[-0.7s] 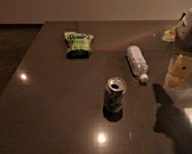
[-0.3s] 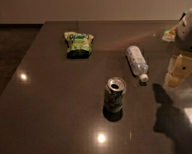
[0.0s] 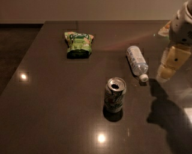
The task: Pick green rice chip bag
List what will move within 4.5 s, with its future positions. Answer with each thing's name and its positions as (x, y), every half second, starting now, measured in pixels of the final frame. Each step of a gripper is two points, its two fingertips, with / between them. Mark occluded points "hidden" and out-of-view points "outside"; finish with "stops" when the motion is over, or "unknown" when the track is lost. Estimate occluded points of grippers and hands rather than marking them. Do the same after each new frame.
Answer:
green rice chip bag: (79, 45) (79, 45) (79, 45) (79, 45) (79, 45) (79, 45) (79, 45) (79, 44) (80, 43) (79, 40)
robot gripper: (161, 81)/(158, 33) (141, 64)/(147, 30) (121, 56)/(132, 29) (104, 55)/(115, 30) (90, 58)/(98, 32) (85, 59)/(93, 34) (80, 60)/(87, 35) (79, 57)/(85, 39) (80, 53)/(84, 41) (81, 48)/(84, 40)

